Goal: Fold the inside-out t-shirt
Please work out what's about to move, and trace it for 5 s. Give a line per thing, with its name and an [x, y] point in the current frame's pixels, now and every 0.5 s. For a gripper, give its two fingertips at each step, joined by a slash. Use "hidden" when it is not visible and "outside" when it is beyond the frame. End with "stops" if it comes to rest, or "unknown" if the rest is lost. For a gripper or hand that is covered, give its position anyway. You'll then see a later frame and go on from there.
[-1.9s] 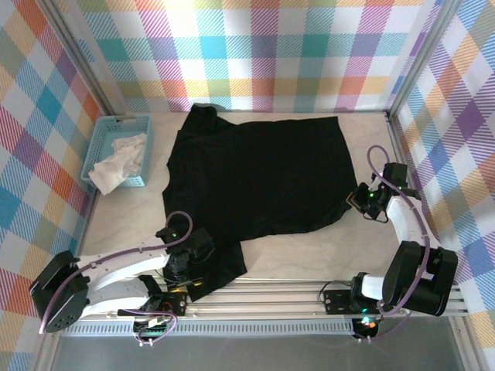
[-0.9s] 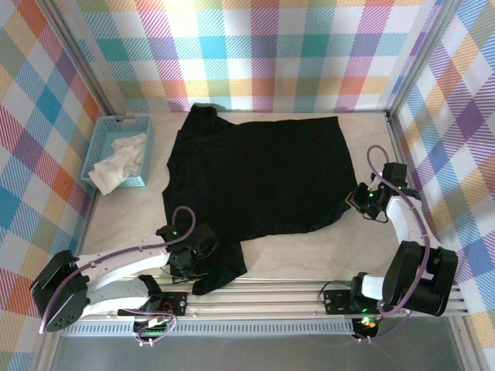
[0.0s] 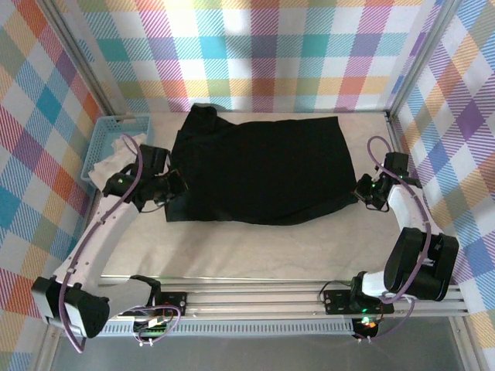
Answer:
black t-shirt: [257, 170] [255, 166] [255, 163] [255, 162] [255, 162] [255, 162] [255, 162] [259, 163] [265, 175] [268, 182] [268, 182]
robot's left gripper: [182, 187]/[182, 187] [175, 168]/[175, 168] [175, 158]/[175, 157] [166, 157]/[166, 157] [168, 158]/[168, 158] [178, 149]/[183, 146] [171, 171]/[182, 162] [180, 194]/[190, 185] [186, 216]/[197, 208] [186, 213]/[195, 206] [189, 220]/[196, 215]
robot's right gripper: [356, 193]/[356, 193] [357, 182]/[357, 183] [355, 175]/[355, 175] [351, 167]/[352, 167] [351, 166]/[351, 166] [347, 156]/[354, 162] [325, 165]/[337, 172] [332, 179]/[342, 184] [348, 207]/[359, 212] [244, 202]/[255, 195] [213, 213]/[221, 201]

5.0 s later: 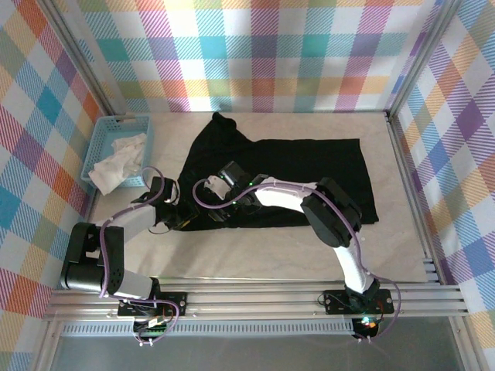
robot's left gripper: [189, 220]/[196, 215] [189, 220]/[196, 215] [188, 220]/[195, 215] [187, 221]/[195, 215] [197, 188]/[207, 182] [210, 182]/[219, 176] [213, 170]/[222, 164] [207, 147]/[215, 140] [219, 174]/[228, 167] [227, 170]/[236, 164] [217, 153]/[227, 147]
robot's right gripper: [213, 213]/[221, 201] [217, 203]/[219, 201] [230, 181]/[230, 181] [263, 169]/[271, 169] [269, 189]/[278, 188] [270, 192]/[279, 191] [271, 194]/[280, 193] [273, 193]/[283, 192] stops

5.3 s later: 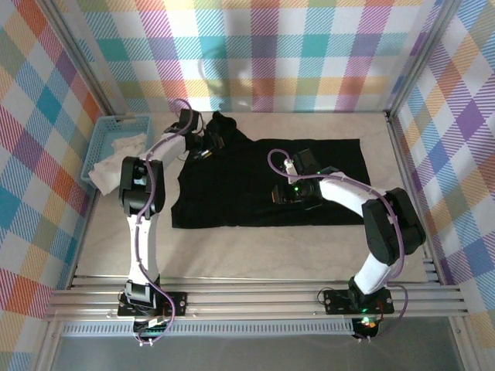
black t-shirt: [268, 180] [268, 180] [264, 190] [259, 205] stops
robot's left gripper: [211, 152]/[221, 146] [202, 189]/[212, 182] [193, 216]/[204, 209] [183, 212]/[195, 203] [198, 141]/[211, 133] [200, 135]/[213, 129] [200, 132]/[204, 130] [204, 129]/[204, 129] [204, 116]/[205, 116] [207, 121]/[207, 121] [194, 121]/[194, 121]
robot's right gripper: [277, 197]/[288, 196] [329, 195]/[342, 200] [334, 206]/[345, 215] [334, 207]/[345, 218] [340, 157]/[354, 169] [333, 163]/[346, 174] [331, 165]/[343, 177] [341, 150]/[355, 161] [347, 151]/[358, 159] [349, 158]/[351, 159] [353, 156]/[354, 156]

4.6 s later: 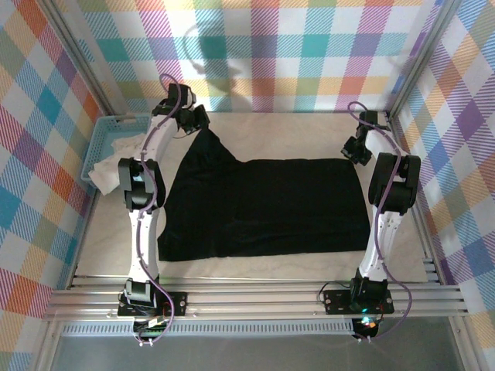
black t-shirt: [259, 204] [259, 203] [262, 213] [264, 219] [264, 220] [264, 220] [264, 220] [265, 226] stops
robot's left gripper: [206, 122]/[206, 122] [189, 123]/[189, 123] [176, 163]/[176, 163] [176, 189]/[176, 189] [176, 200]/[176, 200] [180, 211]/[180, 211] [179, 212]/[179, 212] [177, 218]/[177, 218] stops
robot's right gripper: [350, 158]/[351, 159] [355, 155]/[356, 155] [361, 174]/[361, 174] [365, 185]/[365, 185] [363, 198]/[368, 200] [310, 184]/[324, 187] [307, 197]/[318, 199] [310, 203]/[325, 206] [251, 210]/[267, 205] [198, 244]/[214, 219] [202, 219]/[217, 202]

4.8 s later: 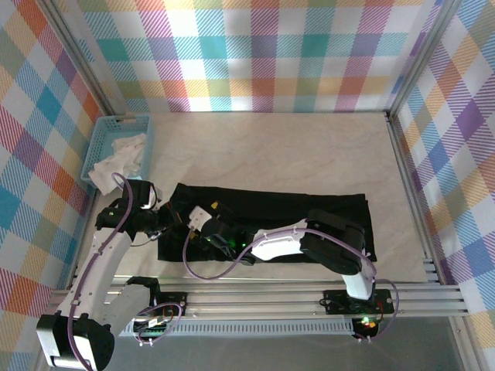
black t-shirt: [265, 226] [265, 226] [265, 226] [265, 226] [265, 226] [264, 225] [263, 223] [251, 219] [236, 214] [224, 209] [224, 209]
robot's left gripper: [178, 222]/[178, 222] [177, 221]/[177, 221] [166, 236]/[177, 226] [163, 219]/[186, 205] [171, 215]/[193, 206] [186, 215]/[190, 213] [185, 207]/[185, 207] [129, 164]/[129, 164] [155, 163]/[155, 163] [246, 199]/[259, 199] [204, 201]/[226, 197]
robot's right gripper: [196, 229]/[213, 207] [212, 218]/[220, 207] [223, 251]/[227, 238] [228, 235]/[236, 222] [237, 239]/[246, 227] [238, 236]/[247, 224] [248, 219]/[260, 210] [269, 203]/[284, 200] [273, 206]/[288, 204] [286, 198]/[302, 198] [258, 195]/[272, 196]

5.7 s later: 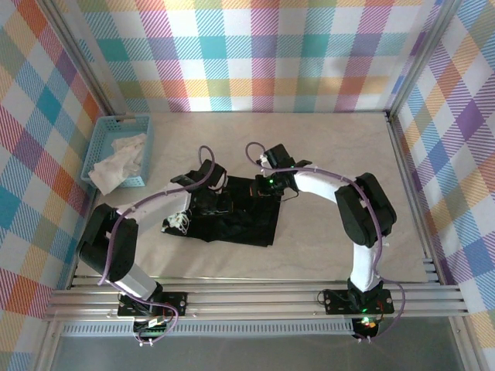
black t-shirt: [224, 209] [233, 209] [234, 209] [234, 209] [235, 209] [236, 209] [236, 210] [236, 211] [245, 217] stops
robot's left gripper: [227, 210]/[229, 210] [247, 212]/[250, 212] [276, 233]/[287, 239] [218, 191]/[234, 189] [209, 195]/[225, 191] [205, 197]/[223, 193] [196, 206]/[214, 202] [196, 219]/[213, 214] [243, 231]/[259, 233] [221, 184]/[238, 180] [233, 187]/[239, 185]
robot's right gripper: [254, 192]/[255, 192] [262, 178]/[264, 178] [281, 179]/[289, 182] [262, 221]/[273, 224] [268, 209]/[268, 209] [277, 219]/[284, 220] [271, 214]/[280, 215] [264, 225]/[272, 227] [273, 177]/[282, 178] [282, 203]/[297, 208] [278, 202]/[289, 207]

